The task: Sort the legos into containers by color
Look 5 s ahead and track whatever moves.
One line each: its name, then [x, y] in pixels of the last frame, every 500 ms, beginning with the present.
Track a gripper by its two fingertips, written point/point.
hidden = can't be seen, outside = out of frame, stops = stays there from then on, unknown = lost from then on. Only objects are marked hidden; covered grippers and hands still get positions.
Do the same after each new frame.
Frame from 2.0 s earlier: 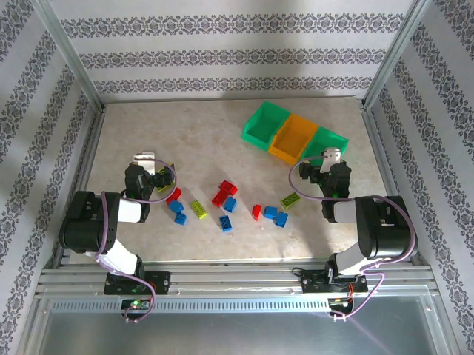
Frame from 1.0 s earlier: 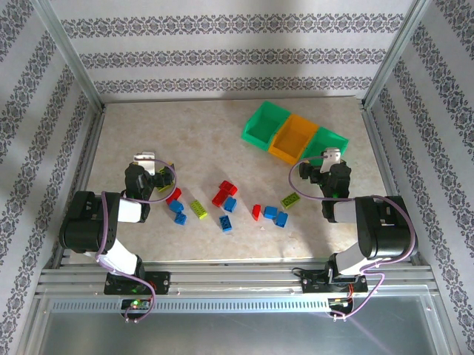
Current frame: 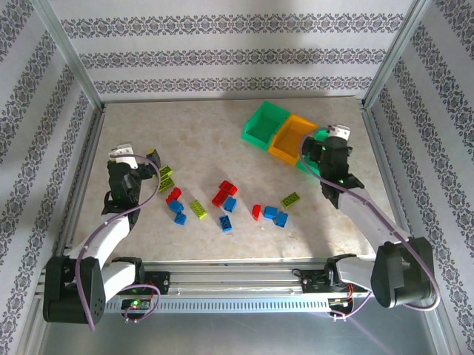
joined green and orange bins: [294, 138] [289, 140] [283, 141] [278, 142] [260, 148] [247, 152] stops
lime green lego brick: [164, 172] [164, 172] [164, 172] [164, 172] [164, 172] [164, 172] [164, 172] hidden hidden hidden [154, 175]
robot's left gripper: [123, 156]/[150, 151] [124, 165]/[149, 156] [127, 168]/[151, 158] [126, 168]/[150, 157] [129, 169]/[153, 158] [133, 173]/[156, 162] [137, 176]/[160, 165] [145, 175]/[169, 169] [149, 175]/[173, 174] [149, 174]/[170, 173] [146, 173]/[162, 170]
robot's right gripper: [311, 138]/[337, 145] [300, 138]/[317, 145] [300, 144]/[311, 148] [291, 148]/[296, 150] [268, 154]/[274, 155] [262, 157]/[268, 157] [255, 156]/[269, 156] [256, 144]/[278, 145] [271, 154]/[298, 156] stops

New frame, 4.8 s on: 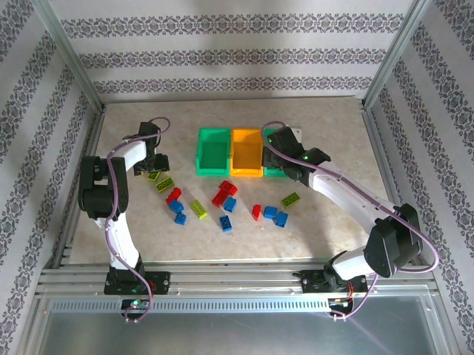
lime green lego brick: [155, 174] [152, 177] [153, 172] [190, 161] [212, 155] hidden hidden hidden [217, 149] stops
robot's left gripper: [144, 172]/[162, 170] [148, 176]/[159, 174] [150, 169]/[157, 167] [194, 148]/[201, 148] [213, 147]/[220, 148] [208, 147]/[220, 149] [201, 146]/[220, 148] [183, 150]/[210, 152] [163, 159]/[191, 157] [155, 166]/[182, 161] [154, 172]/[180, 165]
robot's right gripper: [271, 155]/[298, 158] [269, 158]/[296, 160] [276, 171]/[304, 174] [287, 180]/[313, 188] [289, 184]/[315, 192] [290, 187]/[315, 195] [277, 209]/[300, 213] [274, 220]/[291, 223] [277, 220]/[286, 222] [281, 217]/[288, 218] [280, 180]/[287, 181]

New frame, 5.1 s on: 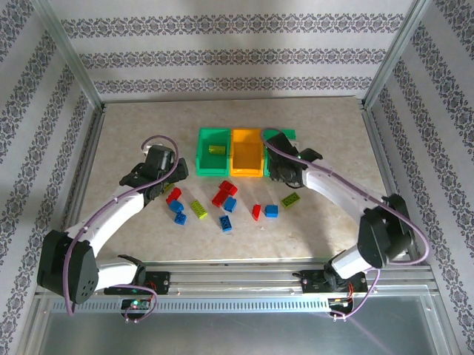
lime green lego brick: [164, 184] [164, 184] [164, 185] [163, 186] [161, 187] [158, 187] [156, 187] [156, 185] [156, 182] [156, 180] hidden
robot's left gripper: [153, 173]/[179, 166] [151, 175]/[177, 168] [149, 177]/[174, 169] [145, 185]/[170, 176] [144, 191]/[169, 184] [147, 187]/[169, 183] [138, 186]/[158, 180] [147, 190]/[165, 185] [151, 190]/[157, 188] [158, 175]/[164, 172] [199, 148]/[206, 147]
robot's right gripper: [279, 172]/[286, 173] [278, 158]/[285, 159] [277, 158]/[288, 158] [275, 155]/[288, 156] [262, 184]/[276, 184] [255, 196]/[269, 196] [253, 199]/[267, 199] [251, 201]/[266, 201] [249, 206]/[265, 206] [247, 210]/[262, 210] [248, 212]/[262, 212]

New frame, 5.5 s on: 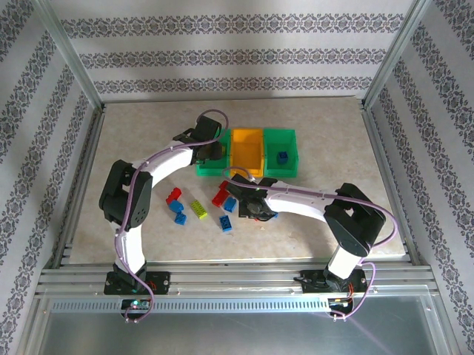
red lego brick: [256, 212] [256, 212] [256, 212] [254, 208] hidden hidden [245, 162] [239, 161] stops
robot's left gripper: [209, 152]/[217, 152] [204, 151]/[219, 151] [188, 151]/[210, 150] [164, 165]/[191, 161] [157, 179]/[184, 173] [156, 182]/[183, 176] [156, 183]/[183, 177] [158, 183]/[185, 177] [173, 186]/[198, 182] [187, 192]/[211, 189] [186, 192]/[211, 189]
robot's right gripper: [247, 211]/[261, 212] [247, 212]/[261, 213] [248, 211]/[260, 212] [249, 206]/[255, 206] [244, 176]/[250, 176] [247, 158]/[252, 157] [244, 155]/[252, 155] [252, 155]/[264, 154] [274, 196]/[288, 196] [270, 206]/[283, 204] [266, 202]/[277, 201]

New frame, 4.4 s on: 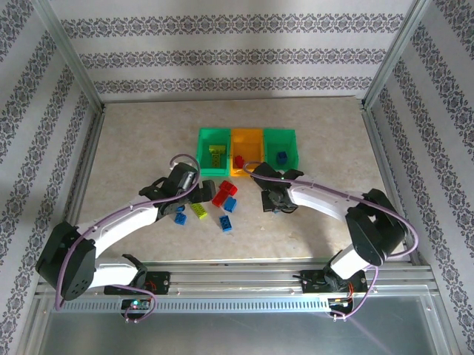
blue lego brick: [276, 206] [273, 205] [268, 200] hidden hidden [274, 162] stops
robot's left gripper: [186, 192]/[210, 189] [186, 192]/[211, 189] [185, 192]/[210, 188] [185, 191]/[210, 187] [184, 191]/[209, 187] [183, 189]/[208, 186] [183, 189]/[208, 185] [177, 188]/[203, 183] [173, 187]/[199, 181] stops
robot's right gripper: [271, 205]/[284, 204] [268, 204]/[279, 202] [263, 198]/[272, 197] [268, 189]/[276, 189] [284, 159]/[291, 159] [273, 151]/[290, 152] [271, 154]/[288, 156] [231, 195]/[258, 193] [221, 200]/[243, 198] [223, 202]/[241, 202] [231, 208]/[246, 207]

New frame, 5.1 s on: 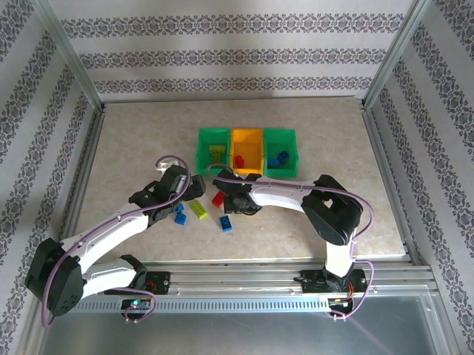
blue lego brick: hidden [235, 205] hidden hidden hidden hidden hidden hidden [275, 149] stops
robot's left gripper: [172, 188]/[198, 182] [172, 188]/[198, 182] [170, 188]/[196, 181] [167, 187]/[193, 180] [165, 186]/[191, 179] [167, 183]/[193, 176] [172, 184]/[198, 179] [182, 188]/[207, 185] [192, 192]/[216, 193] [206, 191]/[225, 198] [212, 196]/[226, 202]
robot's right gripper: [231, 207]/[246, 207] [228, 204]/[240, 203] [231, 204]/[238, 203] [240, 197]/[248, 196] [254, 175]/[262, 176] [273, 159]/[281, 159] [279, 145]/[286, 146] [274, 142]/[282, 143] [271, 139]/[284, 141] [275, 141]/[300, 146] [283, 155]/[309, 162]

